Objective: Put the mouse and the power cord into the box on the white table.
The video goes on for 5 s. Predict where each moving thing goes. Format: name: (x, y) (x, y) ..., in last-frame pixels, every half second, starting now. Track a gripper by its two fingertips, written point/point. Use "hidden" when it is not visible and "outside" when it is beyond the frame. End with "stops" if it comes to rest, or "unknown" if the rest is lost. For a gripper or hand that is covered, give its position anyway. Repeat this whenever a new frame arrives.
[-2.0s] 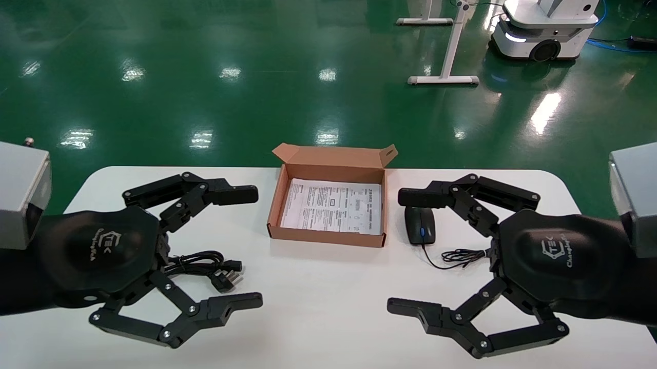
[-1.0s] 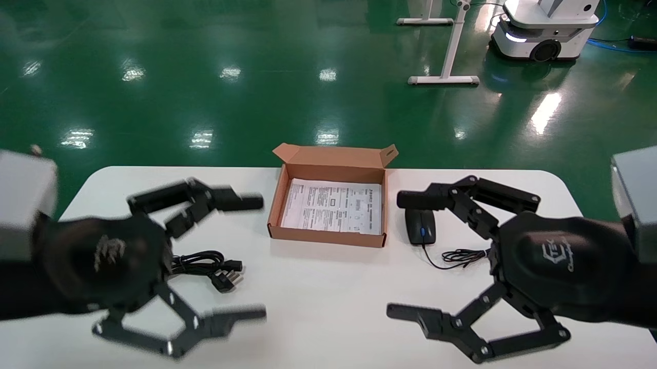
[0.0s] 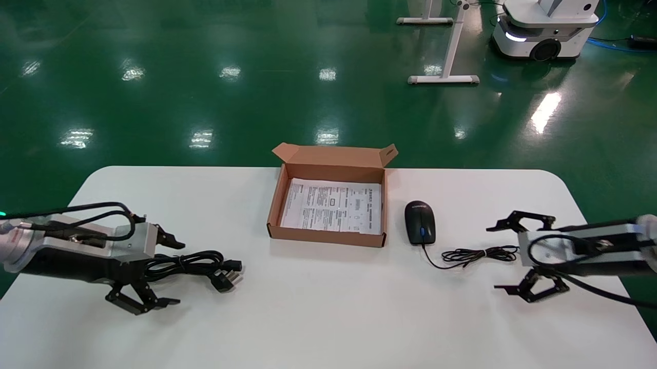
black wired mouse: (422, 225) (422, 225) (422, 225) (422, 225) (420, 223) (410, 206) (443, 139) (360, 178) (310, 202) stops
bundled black power cord: (197, 269) (197, 269) (197, 269) (197, 269) (199, 266) (196, 241) (188, 101) (200, 62) (215, 56) (234, 99) (253, 142)
robot's left gripper: (176, 292)/(183, 248) (174, 283)/(179, 243) (176, 281)/(180, 242) (179, 278)/(182, 246) (183, 270)/(185, 255) (180, 237)/(180, 231) (180, 115)/(178, 110) (194, 49)/(192, 43) (194, 61)/(192, 55) (201, 84)/(199, 79) (240, 146)/(240, 141)
robot's right gripper: (499, 276)/(493, 231) (492, 265)/(488, 224) (485, 269)/(484, 230) (483, 264)/(482, 234) (480, 255)/(479, 241) (477, 198)/(477, 194) (435, 99)/(435, 96) (368, 140)/(368, 137) (339, 176)/(338, 173) (333, 191)/(333, 188) (349, 171)/(348, 163)

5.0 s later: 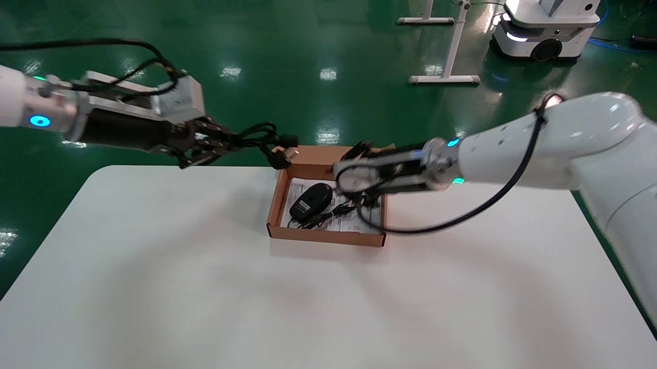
bundled black power cord: (253, 142) (316, 169) (339, 187) stops
robot's left gripper: (240, 146)/(240, 141) (311, 168)/(310, 164) (327, 180)/(327, 175) (333, 183)/(330, 173) (328, 186)/(319, 160) (306, 196)/(292, 153) (271, 238)/(261, 174) (242, 301)/(244, 212) (243, 295)/(244, 209) stops
robot's right gripper: (349, 171)/(348, 163) (433, 138)/(436, 114) (481, 163)/(487, 124) (466, 167)/(477, 124) (439, 169)/(455, 123) (421, 183)/(439, 133) (411, 233)/(424, 168) (409, 305)/(412, 217) (409, 299)/(413, 212) (410, 294)/(414, 209) (410, 292)/(414, 208)

